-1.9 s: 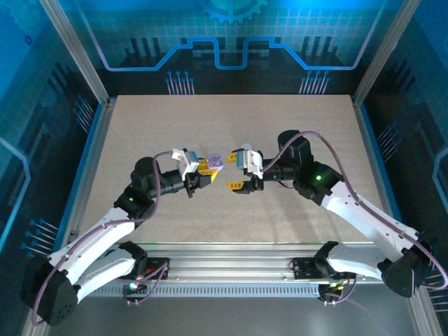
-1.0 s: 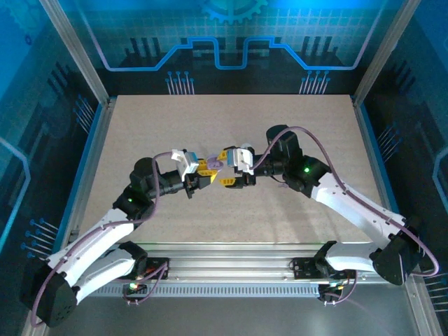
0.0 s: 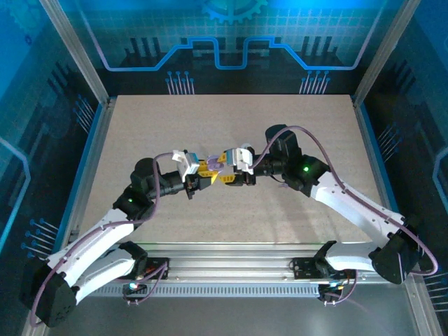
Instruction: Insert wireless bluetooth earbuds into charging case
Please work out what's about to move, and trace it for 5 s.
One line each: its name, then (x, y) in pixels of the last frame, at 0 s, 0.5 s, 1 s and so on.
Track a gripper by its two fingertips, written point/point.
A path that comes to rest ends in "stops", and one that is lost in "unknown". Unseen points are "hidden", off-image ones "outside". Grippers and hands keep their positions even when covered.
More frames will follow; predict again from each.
robot's right gripper: (220, 176)/(220, 162) (222, 178)/(222, 165) (222, 177)/(223, 164) (217, 180)/(217, 169) (215, 179)/(215, 168) (230, 178)/(231, 166) (249, 178)/(256, 170) (279, 177)/(288, 180) (283, 186)/(292, 193) (281, 184)/(288, 191) (281, 182)/(288, 189)

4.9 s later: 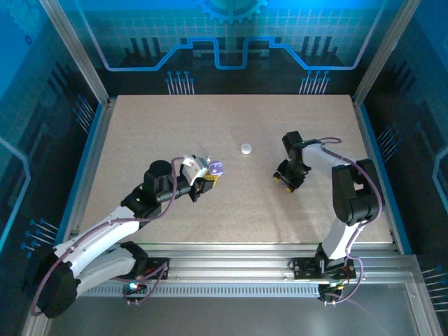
purple charging case: (215, 169) (214, 170) (214, 171) (218, 174) (222, 176) (222, 175) (221, 174) (221, 174) (222, 177) stops
purple earbud: (283, 186) (283, 186) (283, 186) (284, 185) (285, 184) (285, 184) (285, 184) (284, 185) (281, 184) (276, 181) (270, 179)
robot's left gripper: (214, 172)/(217, 176) (213, 173)/(216, 177) (213, 173)/(216, 177) (218, 177)/(220, 181) (222, 177)/(224, 181) (222, 177)/(224, 181) (221, 177)/(223, 181) (220, 177)/(222, 181) (222, 179)/(224, 183) stops
robot's right gripper: (281, 182)/(288, 189) (282, 183)/(288, 188) (284, 185)/(288, 189) (284, 182)/(288, 185) (283, 179)/(290, 183) (285, 183)/(292, 186) (285, 184)/(291, 186) (285, 184)/(290, 186) (282, 182)/(286, 183) (276, 181)/(280, 182) (269, 176)/(273, 178)

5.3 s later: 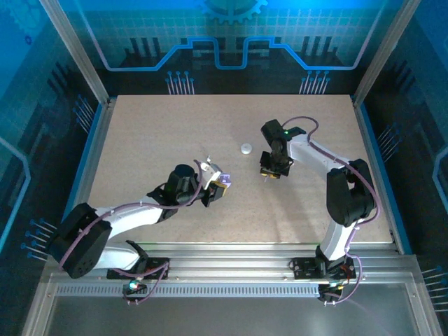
purple charging case: (224, 181) (226, 183) (229, 181) (231, 177) (233, 173) (234, 171) (234, 170) (233, 169) (233, 167) (234, 165) (236, 163)
purple earbud: (267, 178) (265, 174) (258, 170) (249, 167) (242, 167) (240, 167) (237, 167) (236, 167) (235, 166) (236, 164) (239, 163)
robot's left gripper: (223, 183)/(226, 186) (225, 185)/(227, 188) (228, 183)/(231, 186) (231, 179)/(234, 182) (233, 175)/(236, 178) (234, 173)/(236, 176) (234, 171)/(237, 174) (234, 170)/(237, 173) (234, 169)/(237, 172) (234, 167)/(237, 170) (236, 165)/(238, 169)
robot's right gripper: (267, 174)/(272, 176) (266, 170)/(270, 172) (259, 166)/(263, 167) (250, 160)/(254, 162) (243, 161)/(247, 163) (242, 160)/(246, 161) (241, 160)/(245, 162) (240, 161)/(244, 162) (239, 162)/(244, 164) (242, 156)/(252, 159) (256, 154)/(266, 153)

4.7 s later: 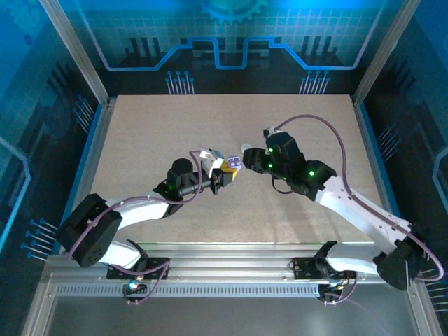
robot's left gripper: (234, 166)/(237, 169) (237, 165)/(238, 170) (235, 169)/(237, 174) (235, 170)/(236, 175) (234, 170)/(236, 175) (234, 169)/(236, 174) (234, 169)/(236, 174) (234, 169)/(236, 174) (234, 170)/(235, 175) (233, 167)/(236, 177) (222, 161)/(231, 181)
robot's right gripper: (249, 154)/(259, 156) (258, 154)/(267, 148) (251, 175)/(257, 160) (246, 176)/(250, 158) (240, 178)/(242, 161) (241, 179)/(242, 163) (243, 179)/(244, 164) (240, 173)/(239, 164) (239, 170)/(239, 166) stops

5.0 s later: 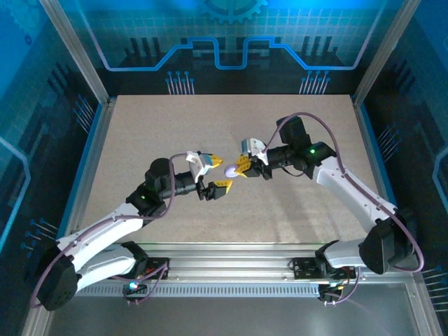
purple charging case: (232, 171) (223, 170) (215, 170) (213, 174) (210, 177) (204, 179) (200, 179) stops
robot's left gripper: (222, 161)/(231, 181) (188, 155)/(208, 169) (158, 165)/(185, 171) (151, 168)/(178, 173) (149, 169)/(176, 173) (150, 168)/(178, 173) (150, 168)/(178, 172) (150, 168)/(178, 172) (152, 167)/(179, 171) (162, 161)/(189, 167) (176, 146)/(201, 152)
robot's right gripper: (238, 169)/(238, 167) (230, 166)/(231, 164) (218, 168)/(219, 167) (217, 171)/(218, 171) (214, 175)/(216, 174) (207, 176)/(209, 175) (203, 176)/(205, 175) (202, 175)/(206, 175) (203, 175)/(209, 174) (207, 165)/(216, 164) (226, 144)/(236, 144)

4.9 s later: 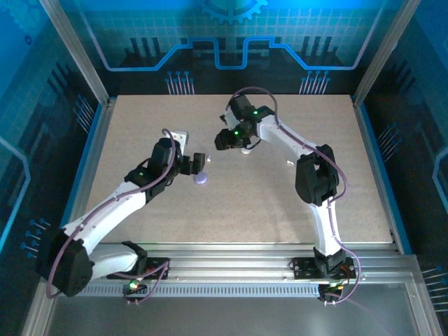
white charging case: (246, 148) (246, 148) (246, 148) (246, 149) (246, 149) (246, 149) (244, 150) (241, 152) (238, 154) (232, 153) (230, 153)
robot's left gripper: (173, 150)/(199, 156) (184, 142)/(208, 144) (187, 147)/(211, 148) (186, 147)/(210, 148) (186, 147)/(209, 147) (186, 148)/(210, 148) (188, 151)/(209, 151) (199, 153)/(217, 158) (218, 160)/(231, 173) (223, 157)/(234, 170) (220, 150)/(231, 160)
robot's right gripper: (220, 147)/(230, 147) (243, 141)/(254, 142) (244, 143)/(260, 144) (242, 147)/(257, 148) (241, 150)/(255, 152) (243, 149)/(253, 150) (244, 154)/(253, 155) (240, 149)/(249, 151) (239, 151)/(246, 154) (232, 149)/(237, 153) (230, 148)/(235, 153)

